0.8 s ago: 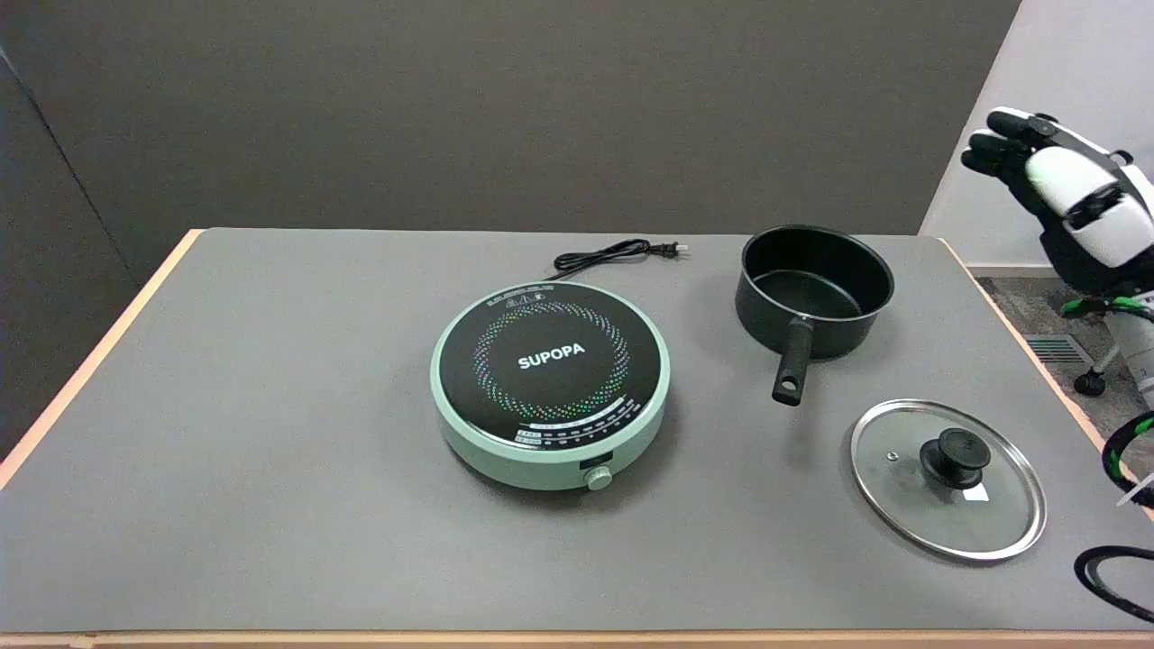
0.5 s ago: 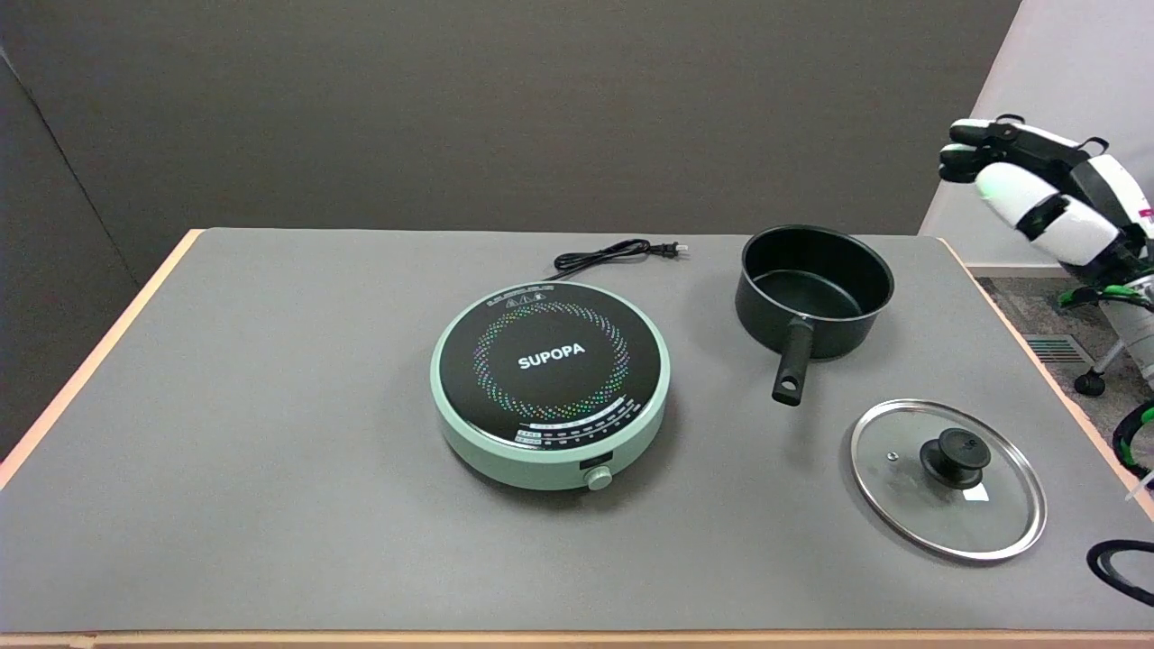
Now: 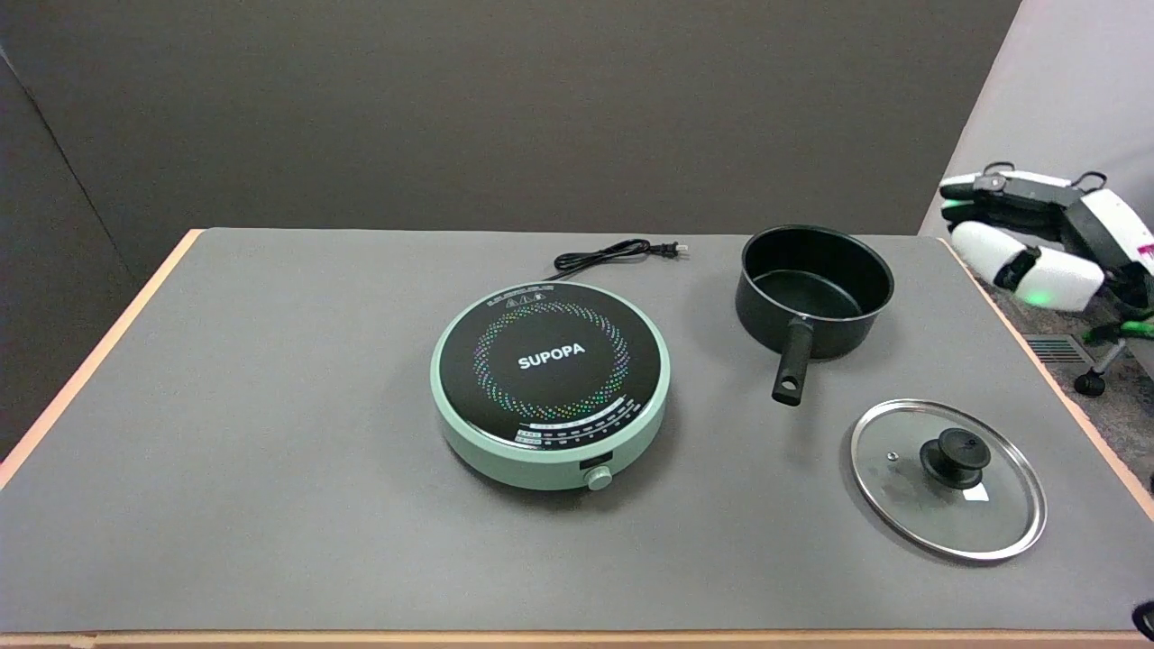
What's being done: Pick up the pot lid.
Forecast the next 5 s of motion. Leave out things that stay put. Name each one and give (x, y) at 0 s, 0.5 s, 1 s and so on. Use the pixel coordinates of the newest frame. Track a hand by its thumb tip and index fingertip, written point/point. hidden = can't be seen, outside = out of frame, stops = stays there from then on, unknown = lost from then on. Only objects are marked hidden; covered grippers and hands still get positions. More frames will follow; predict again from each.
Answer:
white and black robot hand: (954, 234)/(941, 187) (951, 294)/(937, 233) (944, 357)/(929, 281) (927, 428)/(913, 339) (941, 472)/(939, 377) (955, 493)/(953, 393) (957, 485)/(953, 388) (956, 472)/(950, 380) (955, 479)/(943, 406) (955, 484)/(941, 423) (951, 482)/(943, 428)

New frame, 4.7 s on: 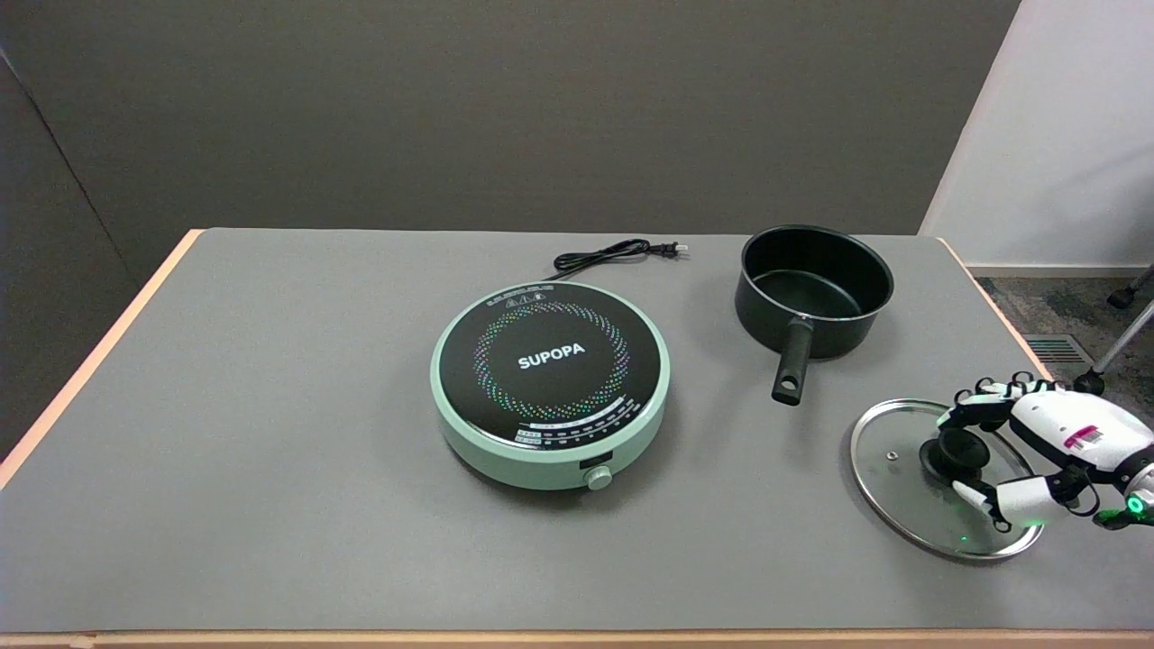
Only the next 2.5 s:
glass pot lid with black knob: (947, 480) (949, 474) (952, 468) (952, 459) (955, 436) (965, 413)
white and black robot hand: (954, 485)/(939, 425) (950, 479)/(945, 430) (946, 474)/(951, 434) (941, 464)/(951, 430) (946, 439)/(955, 407) (957, 416)/(966, 386)

